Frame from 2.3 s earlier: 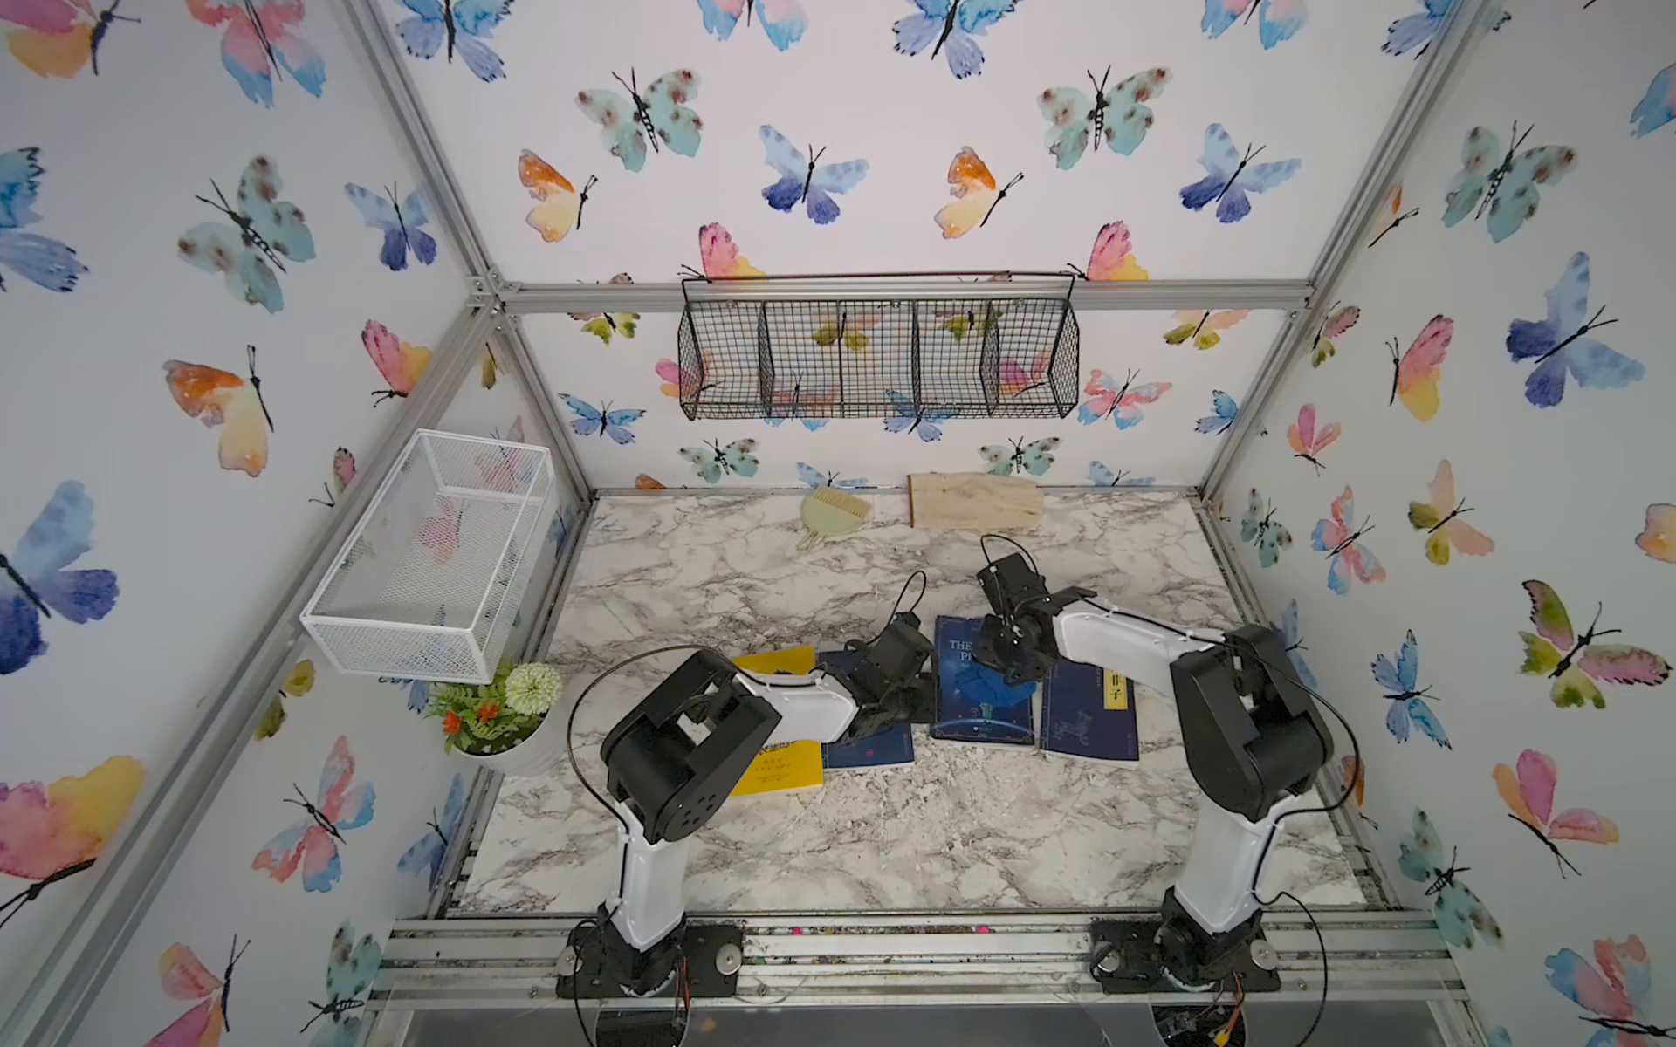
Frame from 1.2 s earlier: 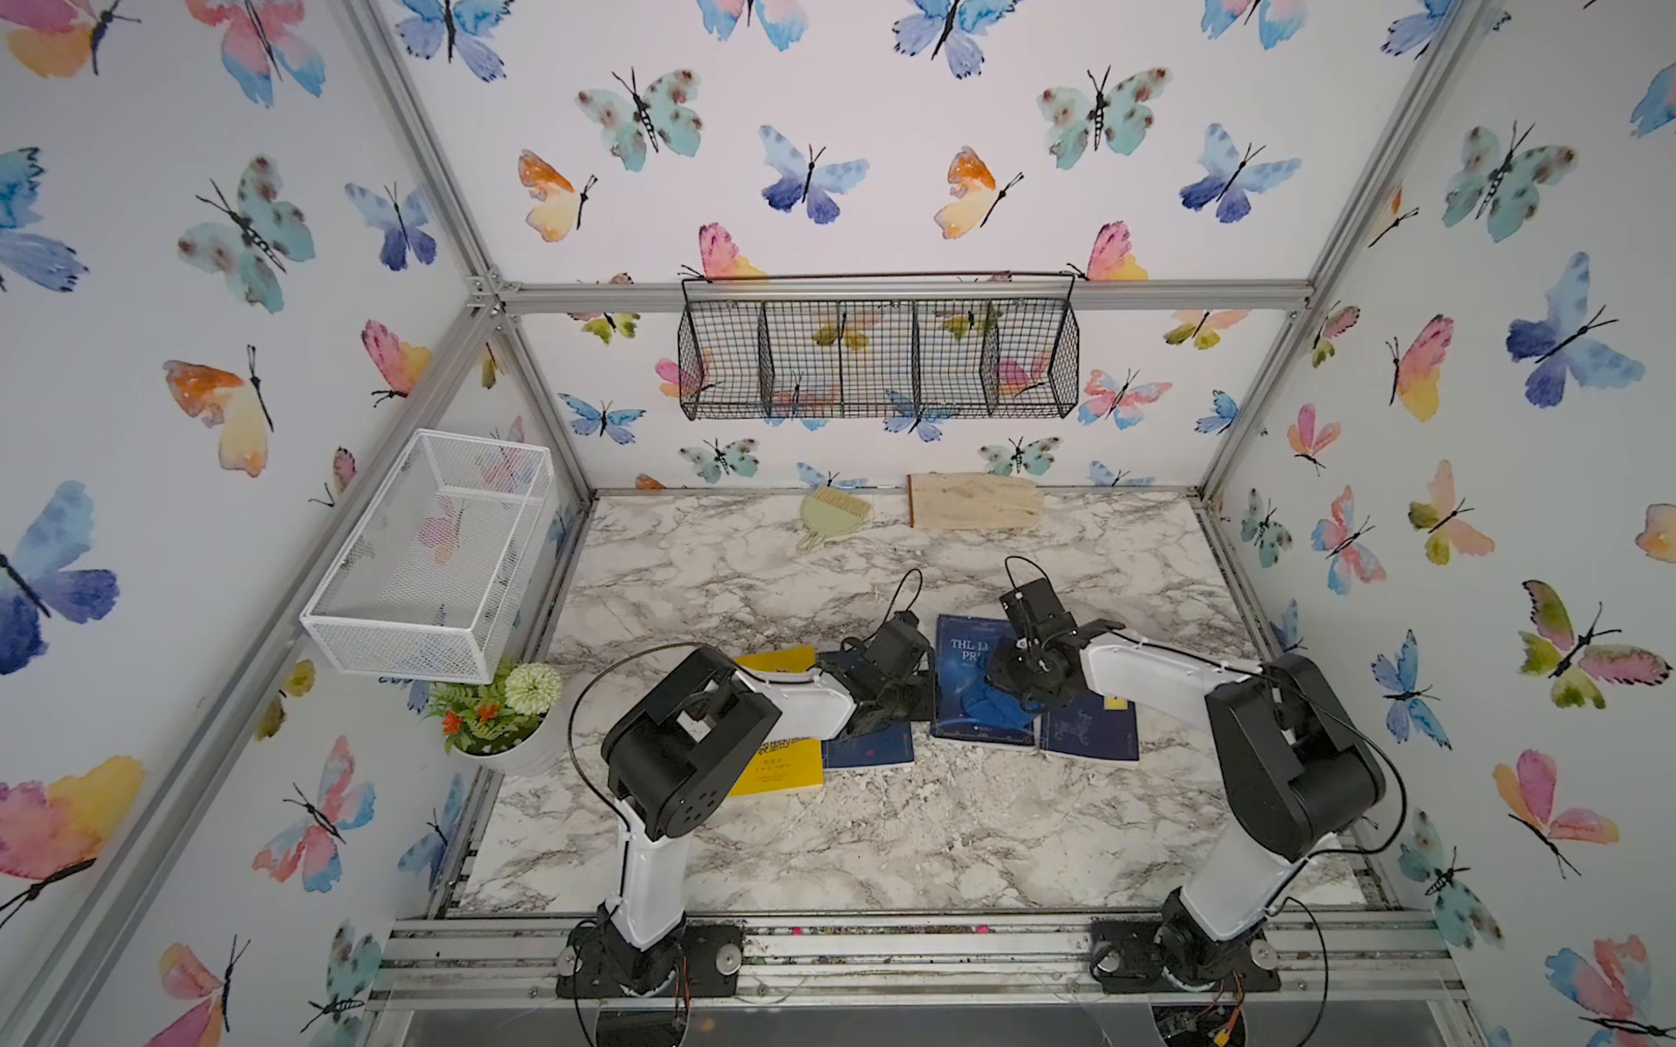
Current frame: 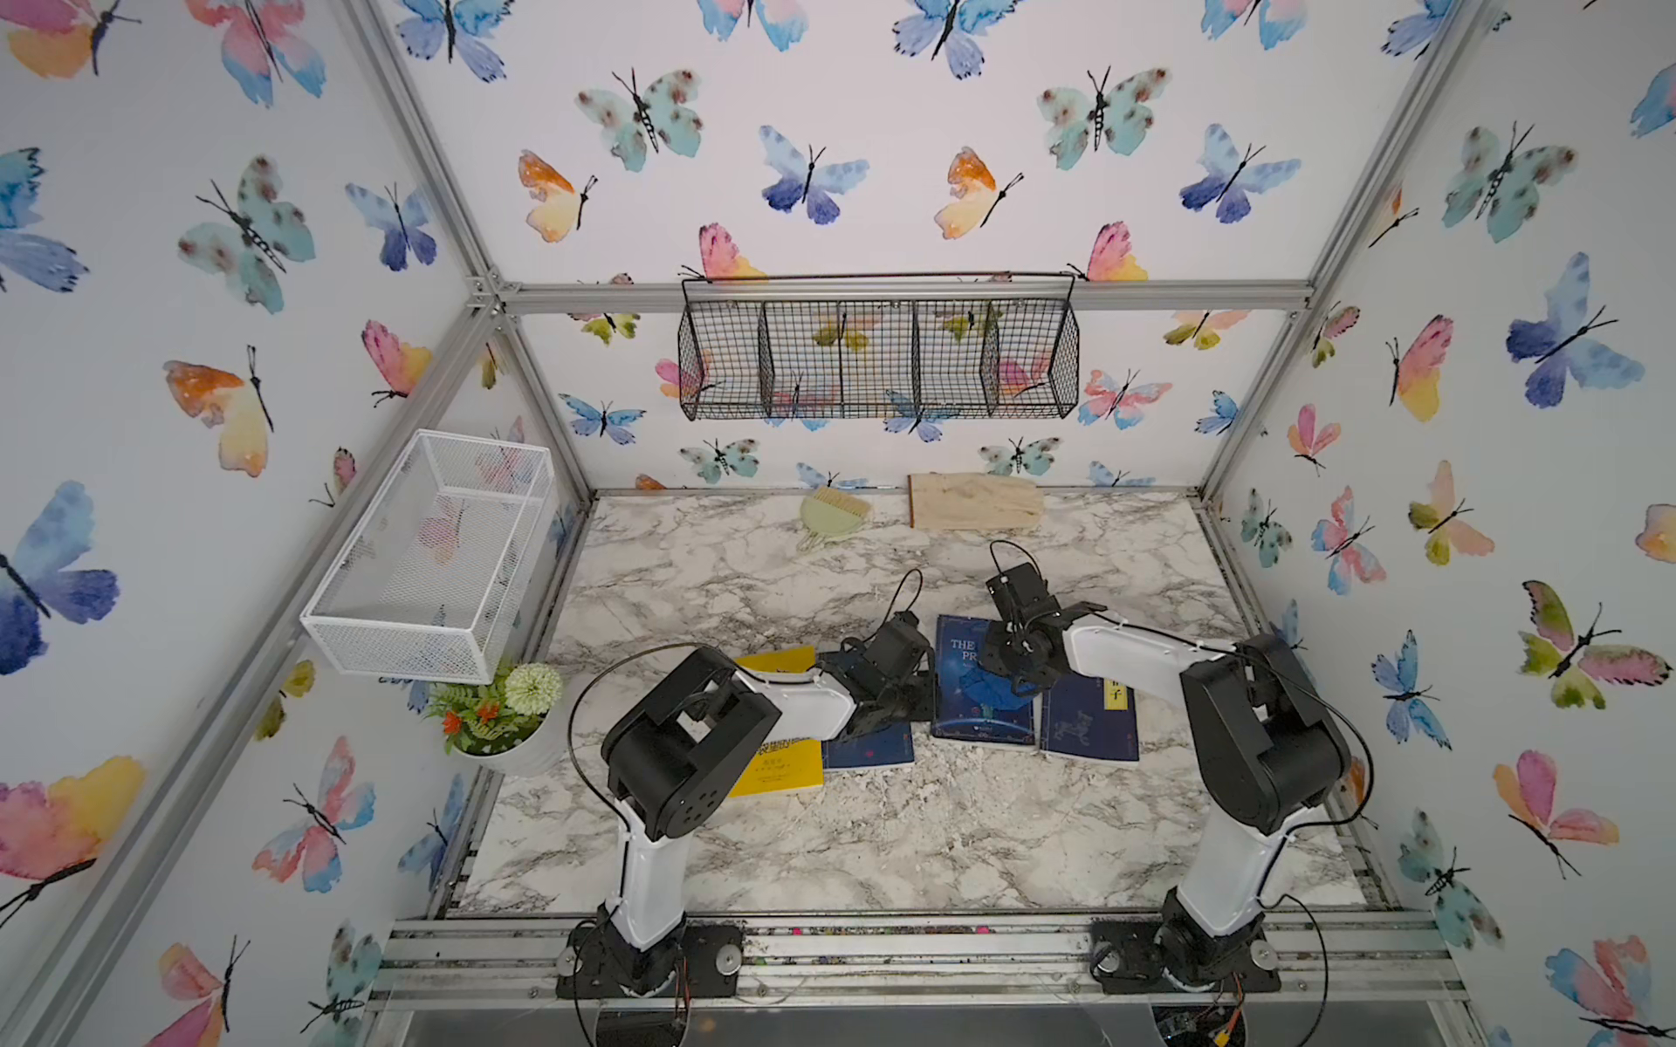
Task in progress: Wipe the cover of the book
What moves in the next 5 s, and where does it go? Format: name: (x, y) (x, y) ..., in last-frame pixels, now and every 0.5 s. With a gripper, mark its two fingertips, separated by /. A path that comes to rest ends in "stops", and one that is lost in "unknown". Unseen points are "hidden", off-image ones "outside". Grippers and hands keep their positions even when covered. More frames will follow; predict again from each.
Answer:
blue cloth: (998, 681) (1019, 689) (1040, 697) (1056, 725) (1056, 741) (1044, 697) (1036, 650) (1037, 622) (1012, 669) (994, 650) (998, 665)
blue Little Prince book: (985, 681) (988, 703) (991, 725) (991, 739) (987, 727) (981, 693) (977, 673) (979, 673) (976, 668) (957, 644) (968, 651)
navy book with yellow label: (1089, 704) (1113, 721) (1136, 738) (1150, 749) stops
robot's right gripper: (1000, 666)/(1002, 666) (984, 617)/(986, 618) (1048, 695)/(1051, 695) (1050, 648)/(1053, 649) (1055, 769)/(1058, 769) (1024, 732)/(1026, 733) (1022, 625)/(1024, 625) (1027, 599)/(1030, 600) (992, 643)/(994, 644) (978, 620)/(979, 621) (998, 651)/(1000, 652)

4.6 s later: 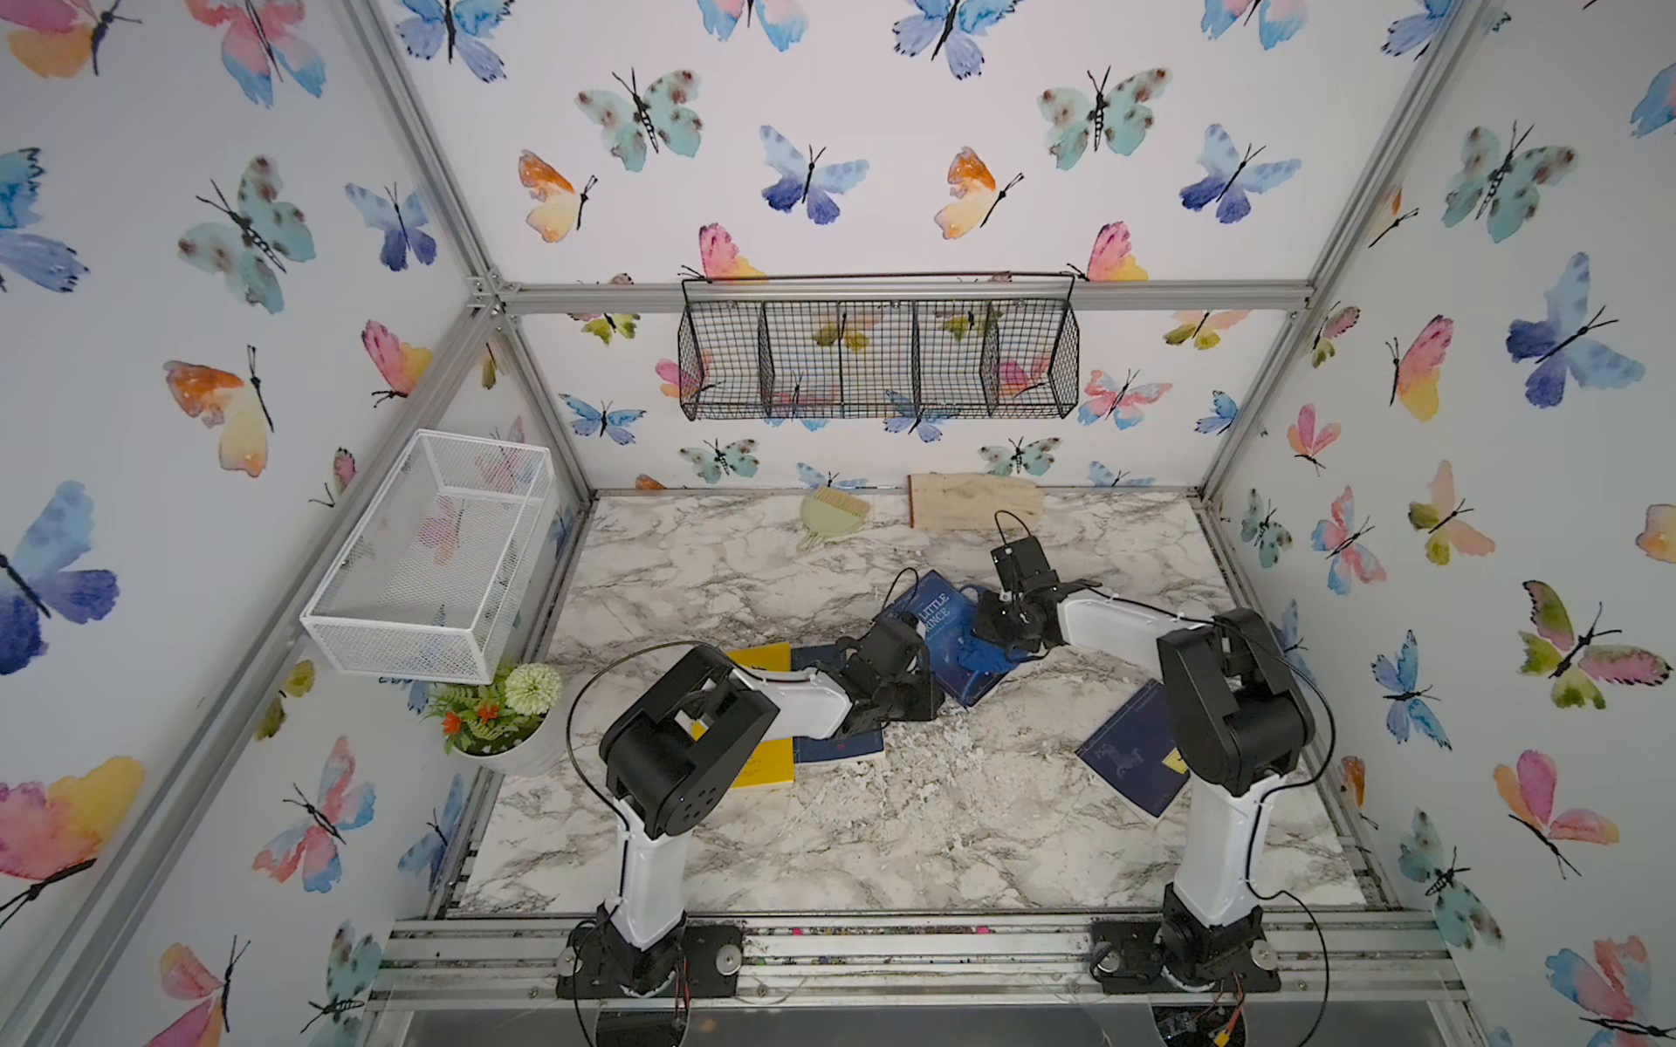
blue cloth: (990, 647) (1000, 670) (1011, 735) (1002, 709) (987, 678) (983, 676) (965, 657) (962, 655) (974, 690) (959, 683) (950, 713)
blue Little Prince book: (953, 639) (972, 654) (977, 675) stops
robot's left gripper: (932, 699)/(944, 699) (919, 675)/(946, 674) (916, 646)/(940, 646) stops
robot's right gripper: (985, 632)/(987, 633) (999, 655)/(1001, 656) (1006, 711)/(1008, 712) (1000, 660)/(1002, 660) (985, 664)/(987, 664) (964, 641)/(966, 642) (972, 659)/(975, 660) (951, 628)/(953, 628) (988, 685)/(990, 686) (961, 674)/(963, 675) (954, 704)/(956, 704)

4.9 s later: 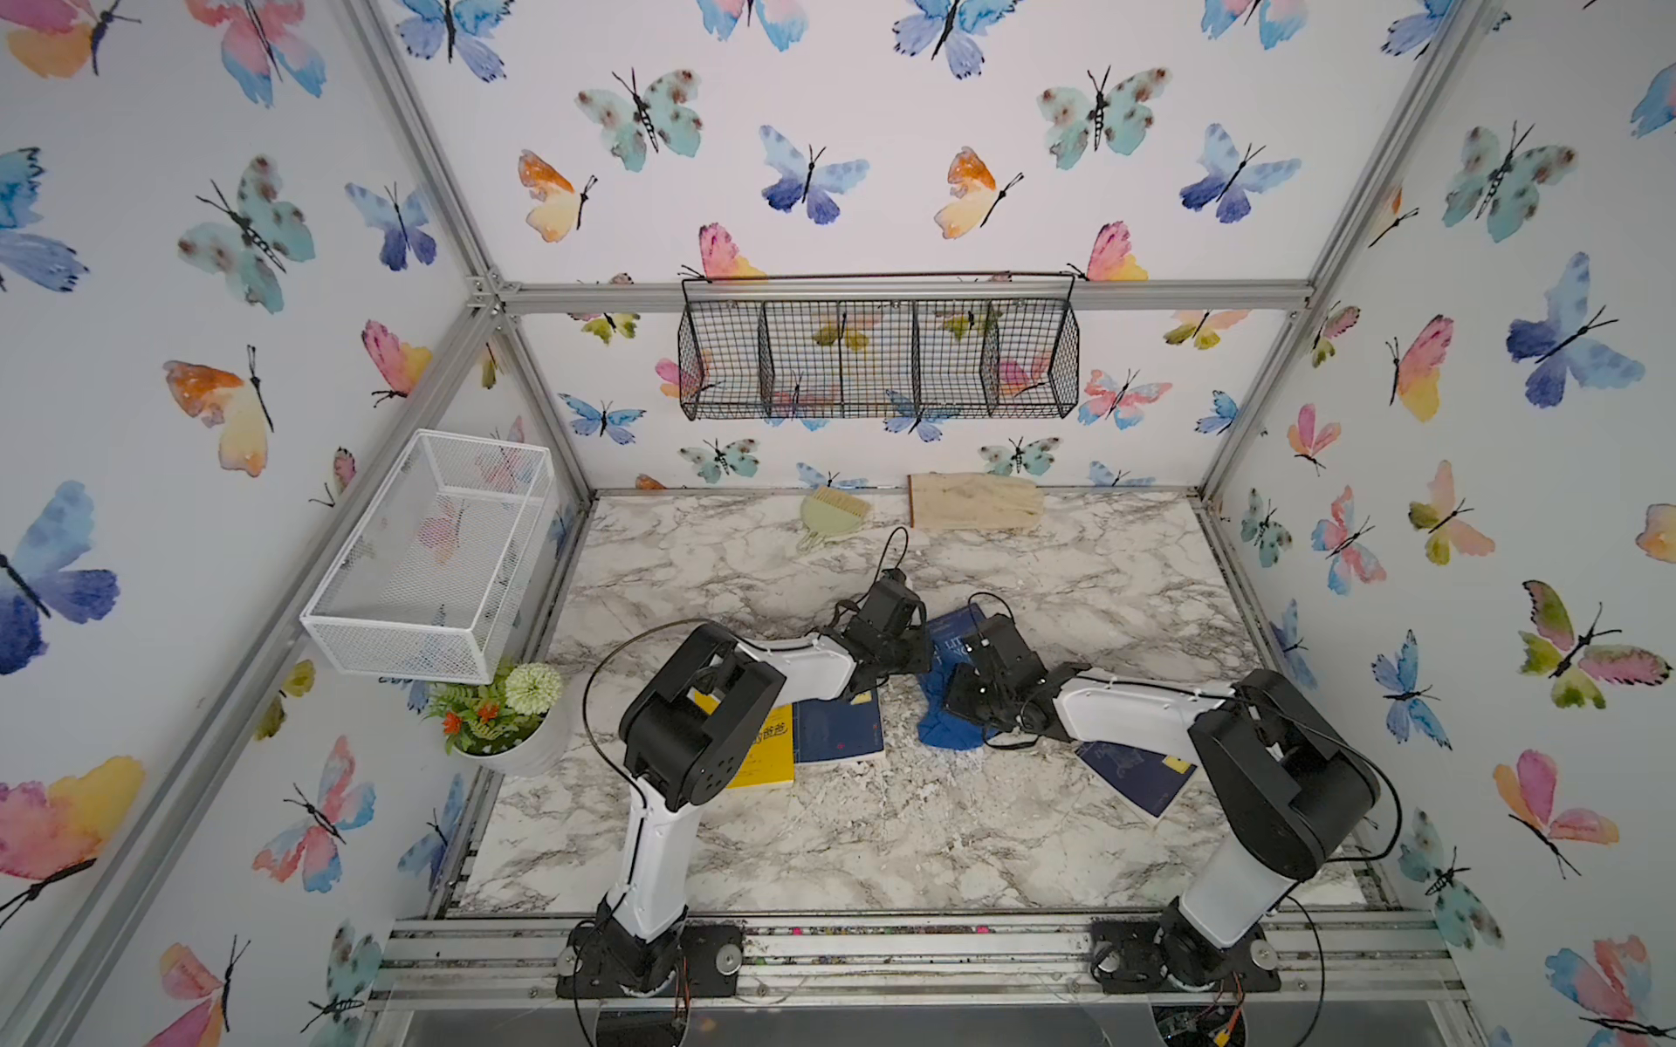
blue cloth: (948, 712) (959, 717) (1000, 715) (987, 657) (1027, 675) (1023, 677) (1016, 667) (1004, 658) (994, 661) (975, 674) (966, 708)
robot's right gripper: (951, 705)/(953, 705) (970, 704)/(972, 705) (1005, 697)/(1007, 698) (984, 636)/(986, 637) (1017, 667)/(1019, 668) (1028, 679)/(1030, 680) (1012, 651)/(1014, 651) (993, 638)/(995, 638) (1001, 639)/(1003, 640) (970, 649)/(972, 649) (969, 697)/(971, 697)

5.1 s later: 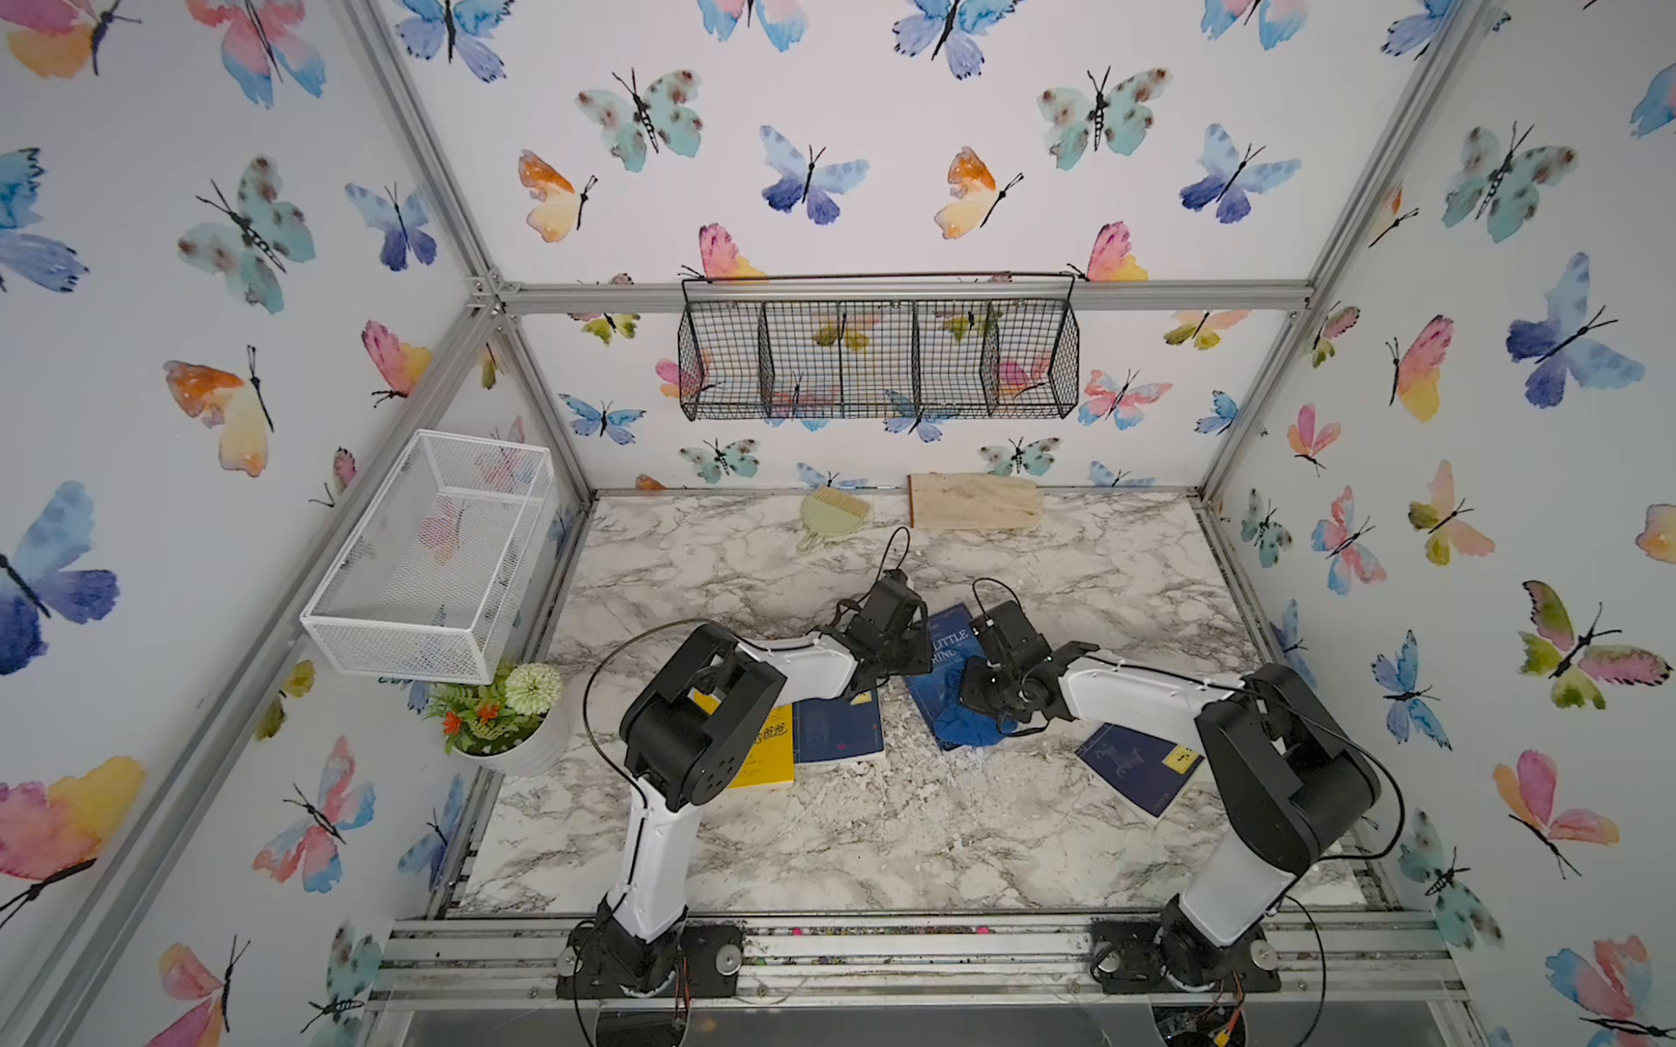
blue cloth: (964, 715) (945, 691) (961, 715) (953, 686) (977, 710) (1002, 712) (1017, 711) (1021, 688) (1024, 688) (1008, 649) (929, 653)
yellow book: (741, 717) (741, 717) (741, 717) (741, 717) (741, 717) (741, 717) (740, 718) (731, 722) (704, 733) stops
robot's left gripper: (917, 650)/(933, 650) (916, 650)/(932, 649) (916, 650)/(933, 649) (916, 650)/(933, 649) (919, 652)/(935, 651) (915, 660)/(942, 660) (843, 681)/(871, 677) (782, 692)/(809, 684) (775, 699)/(798, 692) (800, 671)/(823, 664) (799, 663)/(816, 657)
robot's right gripper: (968, 696)/(970, 697) (947, 674)/(949, 675) (970, 699)/(972, 699) (964, 670)/(966, 671) (983, 688)/(985, 688) (999, 665)/(1002, 666) (1023, 680)/(1025, 680) (1029, 667)/(1032, 667) (1032, 670)/(1034, 670) (1011, 629)/(1013, 630) (927, 629)/(929, 629)

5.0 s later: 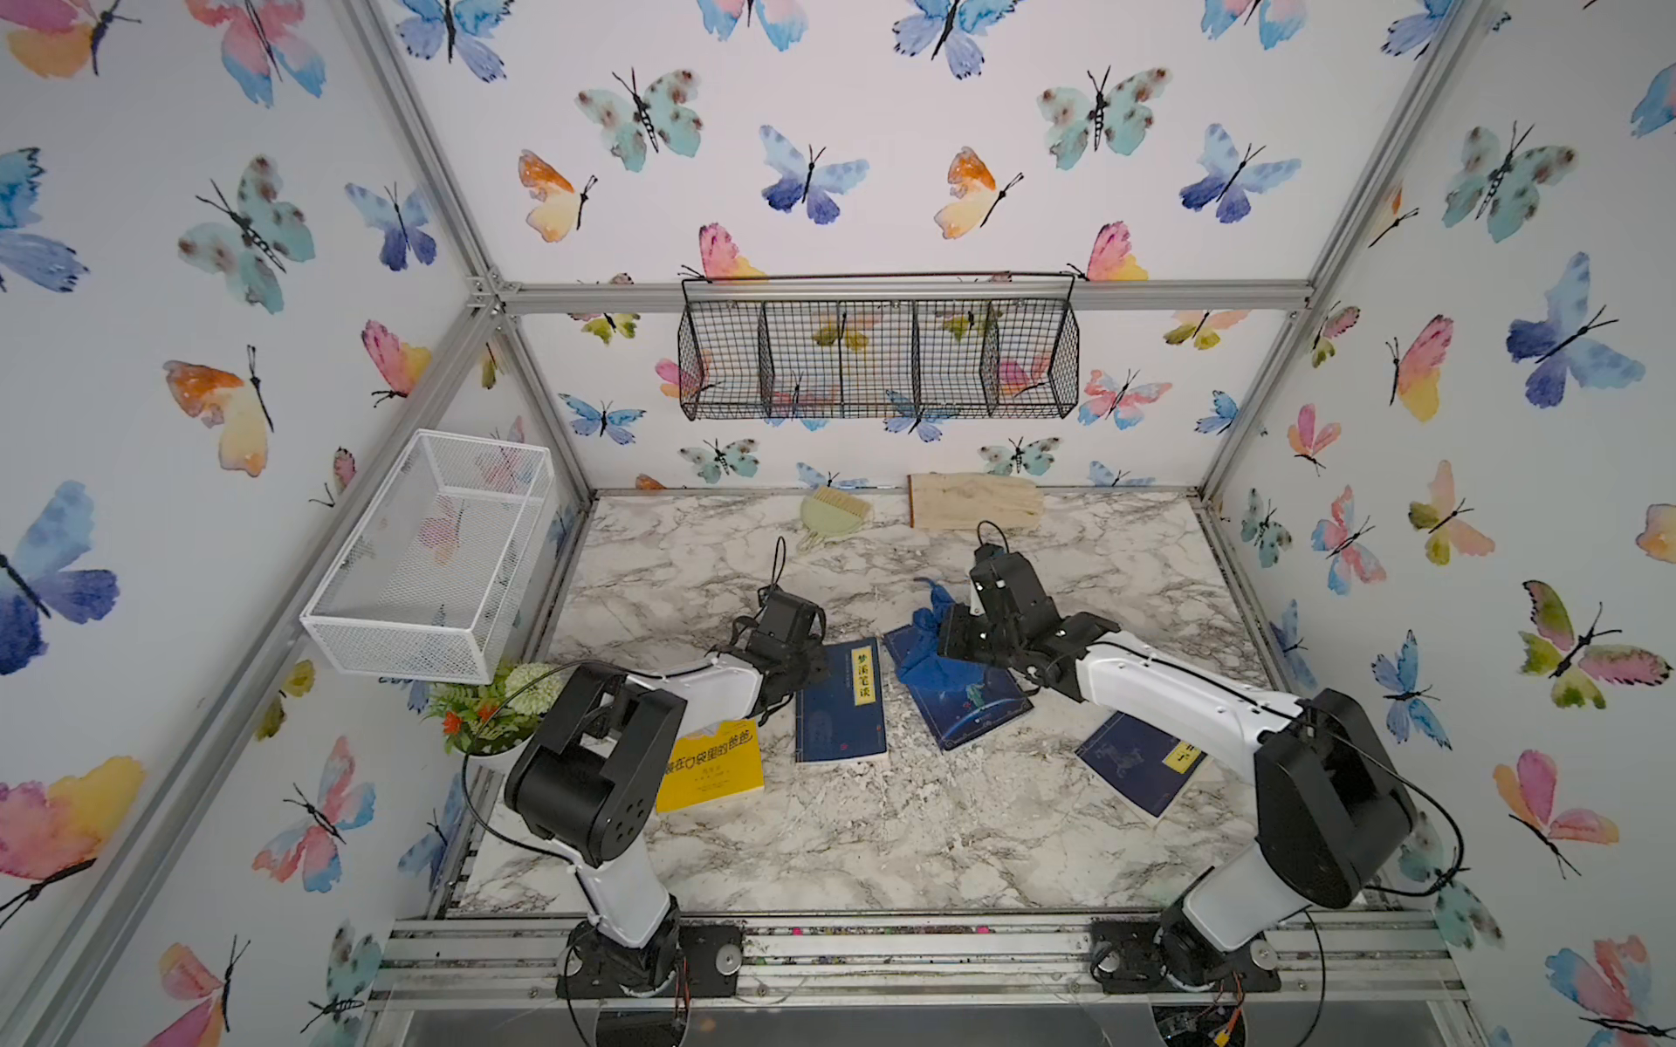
blue cloth: (935, 652) (869, 667) (860, 687) (866, 691) (877, 713) (864, 699) (851, 700) (841, 712) (835, 735) (836, 721) (857, 695)
robot's right gripper: (936, 629)/(938, 630) (870, 667)/(872, 667) (851, 663)/(853, 663) (861, 662)/(863, 662) (872, 691)/(874, 691) (850, 661)/(852, 661) (848, 689)/(851, 689) (829, 677)/(831, 677) (824, 724)/(826, 724) (834, 705)/(836, 705) (844, 666)/(846, 666)

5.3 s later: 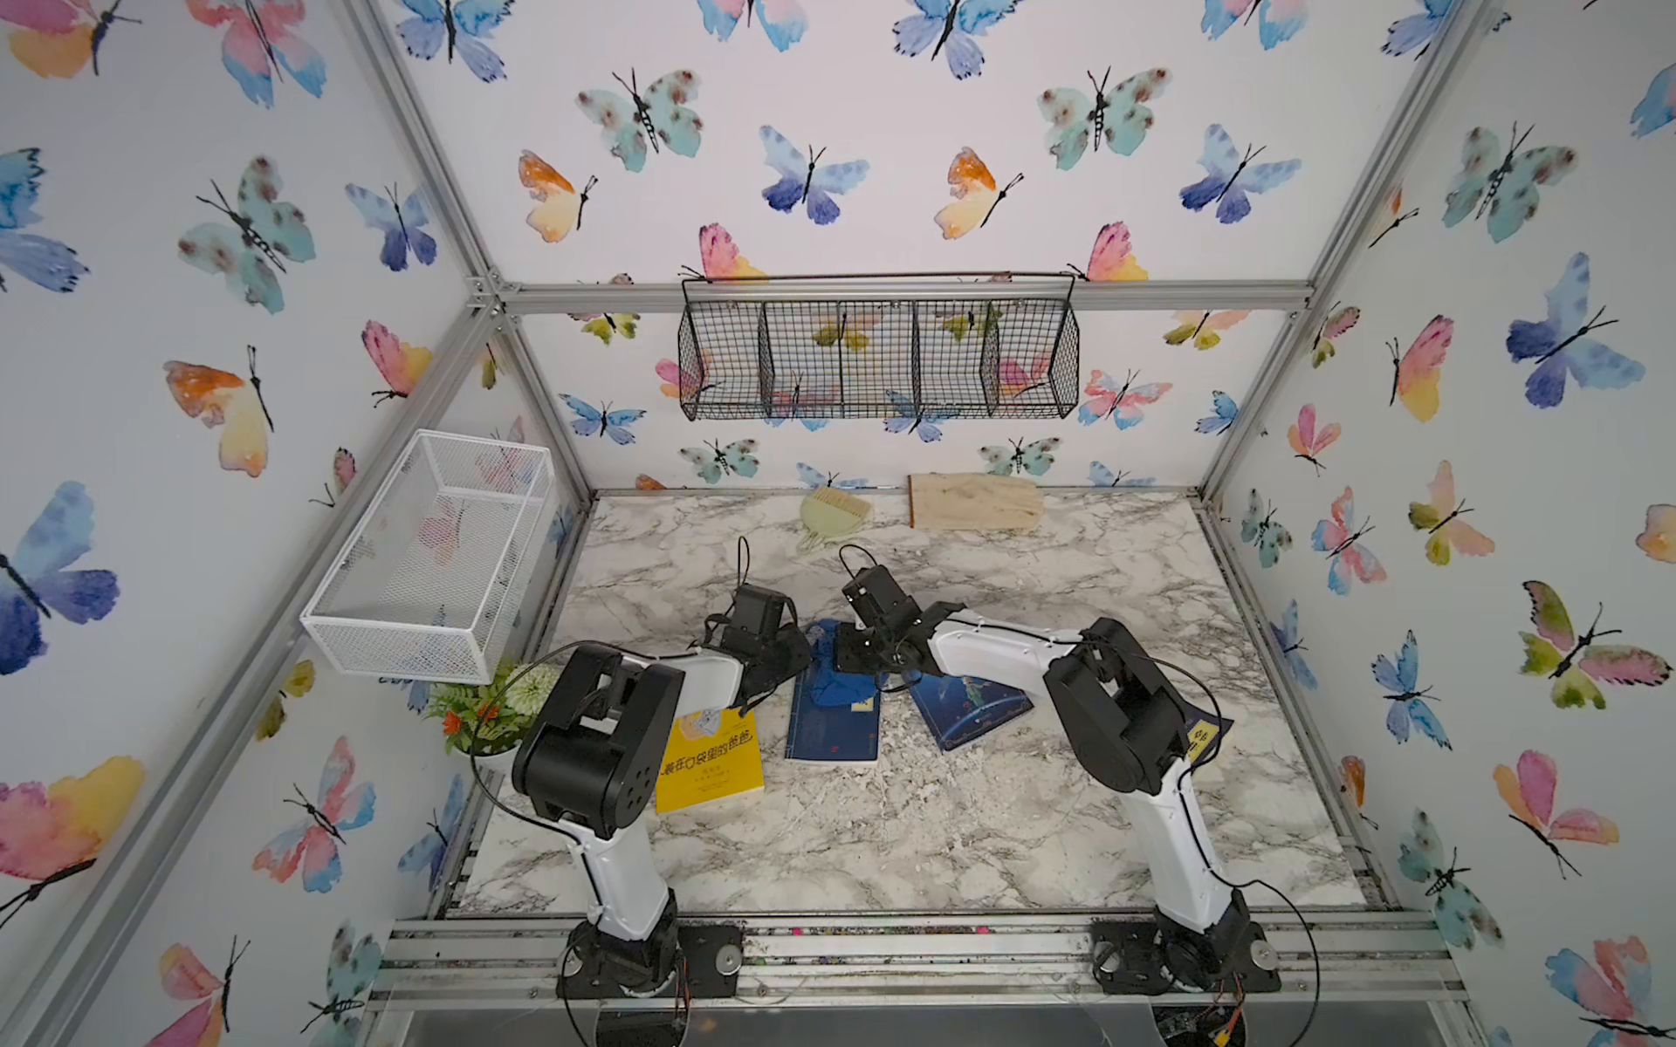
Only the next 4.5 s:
blue cloth: (838, 673) (854, 720) (837, 722) (812, 743) (843, 701) (809, 738) (843, 741) (851, 733) (854, 717) (847, 691)
robot's right gripper: (840, 658)/(841, 658) (843, 701)/(845, 701) (829, 678)/(831, 678) (804, 725)/(806, 725) (837, 685)/(839, 686) (805, 720)/(808, 720) (840, 721)/(842, 721) (816, 718)/(818, 718) (842, 697)/(844, 697) (839, 666)/(841, 666)

